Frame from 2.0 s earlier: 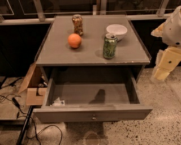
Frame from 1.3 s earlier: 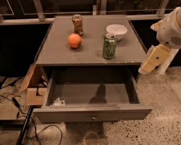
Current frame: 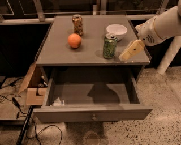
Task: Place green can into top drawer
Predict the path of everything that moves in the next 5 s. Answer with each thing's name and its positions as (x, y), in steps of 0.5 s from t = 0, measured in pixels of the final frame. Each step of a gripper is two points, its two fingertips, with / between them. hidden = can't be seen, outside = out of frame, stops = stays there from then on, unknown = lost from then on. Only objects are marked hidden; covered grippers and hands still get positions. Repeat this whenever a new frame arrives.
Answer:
green can: (110, 46) (110, 46) (110, 46) (110, 46) (110, 46) (109, 46) (109, 46) (109, 47) (113, 48) (115, 55) (117, 61)
robot gripper with yellow fingers: (121, 58)/(136, 27) (116, 56)/(130, 28) (111, 56)/(124, 29) (107, 56)/(119, 30) (104, 56)/(115, 32) (102, 56)/(112, 35) (102, 52)/(109, 39) (103, 52)/(110, 39) (108, 54)/(115, 38) (109, 61)/(117, 44) (111, 68)/(119, 49)

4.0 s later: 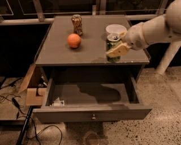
green can: (113, 48) (115, 55) (117, 61) (115, 72) (112, 83) (108, 85) (104, 86) (102, 88) (101, 90) stops
robot gripper with yellow fingers: (108, 54)/(115, 38) (109, 61)/(117, 44) (111, 68)/(119, 49) (109, 78)/(116, 61) (107, 89)/(113, 72) (103, 91)/(109, 75) (100, 92)/(104, 77) (97, 94)/(102, 80) (97, 95)/(102, 81) stops

